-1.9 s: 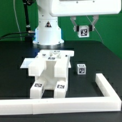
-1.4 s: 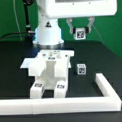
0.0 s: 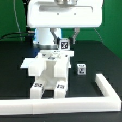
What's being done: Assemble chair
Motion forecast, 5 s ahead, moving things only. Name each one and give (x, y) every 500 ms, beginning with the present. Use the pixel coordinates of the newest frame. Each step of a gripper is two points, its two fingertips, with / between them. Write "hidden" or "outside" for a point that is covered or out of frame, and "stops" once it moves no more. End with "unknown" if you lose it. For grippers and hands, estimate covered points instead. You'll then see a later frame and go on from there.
white tagged cube nut: (64, 44) (64, 47) (64, 50) (62, 51) (61, 52) stops
robot gripper: (59, 44)/(71, 43) (58, 47)/(71, 47) (58, 50)/(71, 50) (55, 50)/(73, 50) (51, 51)/(75, 51) (50, 51)/(76, 51) (50, 53)/(76, 51) (52, 52)/(73, 52) (54, 52)/(69, 53) (54, 52)/(71, 53) (52, 52)/(75, 53)

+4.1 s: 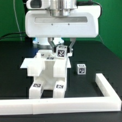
white tagged cube nut: (62, 52) (62, 52) (62, 52) (62, 52) (62, 52) (62, 52) (63, 53) (64, 53) stops
white chair assembly: (49, 72) (49, 72) (49, 72) (49, 72) (50, 72) (50, 72) (51, 73) stops
robot gripper: (55, 52)/(69, 53) (53, 52)/(72, 53) (52, 52)/(75, 52) (52, 52)/(76, 52) (54, 53)/(73, 53) (56, 53)/(69, 53) (58, 52)/(68, 55) (55, 52)/(71, 55) (50, 53)/(76, 53) (51, 54)/(75, 53) (57, 53)/(71, 53)

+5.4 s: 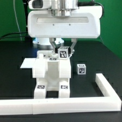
white tagged cube nut: (64, 53) (64, 53) (65, 53) (65, 54) (65, 54) (66, 54) (66, 54) (67, 54) (68, 54) stops
white chair assembly: (52, 73) (52, 73) (52, 73) (52, 73) (52, 73) (53, 73) (54, 73) (55, 73) stops
robot gripper: (56, 53)/(70, 54) (59, 53)/(67, 55) (59, 54)/(69, 55) (57, 55)/(72, 55) (56, 56)/(76, 54) (58, 56)/(75, 55) (59, 55)/(73, 56) (60, 54)/(72, 57) (60, 54)/(77, 57) (57, 56)/(83, 56) (57, 58)/(80, 55)

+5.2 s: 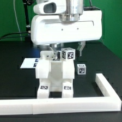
white tagged cube nut: (68, 54) (68, 54) (67, 55) (70, 55) (72, 55) (73, 55) (73, 55) (73, 55) (74, 55) (77, 55) (78, 56)
white chair assembly: (55, 73) (55, 73) (55, 74) (58, 74) (59, 74) (59, 74) (59, 74) (59, 74) (61, 74) (65, 74) (65, 74)
robot gripper: (58, 59)/(78, 56) (61, 58)/(75, 57) (60, 57)/(73, 58) (64, 56)/(74, 59) (70, 55)/(72, 60) (67, 56)/(78, 61) (68, 57)/(89, 59) (59, 55)/(84, 54) (66, 58)/(90, 56) (71, 57)/(84, 57) (71, 57)/(84, 58)

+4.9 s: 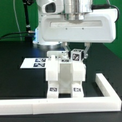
white tagged cube nut: (77, 55) (79, 56) (81, 56) stops
white chair assembly: (65, 74) (66, 74) (68, 74) (69, 73) stops
robot gripper: (70, 57)/(84, 58) (74, 57)/(83, 59) (79, 57)/(82, 61) (82, 56)/(81, 61) (85, 56)/(78, 61) (87, 55)/(75, 62) (92, 41)/(82, 47) (93, 39)/(83, 45) (89, 35)/(91, 38) (87, 35)/(98, 36) (86, 37)/(104, 37)

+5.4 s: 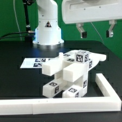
robot gripper: (84, 38)/(108, 37) (85, 31)/(108, 31) (84, 33)/(107, 33) (84, 35)/(106, 35) (79, 42)/(99, 42) (79, 49)/(100, 49) (76, 56)/(96, 57) (73, 61)/(94, 63) (74, 64)/(94, 65) (74, 66)/(95, 68) (75, 68)/(95, 70)

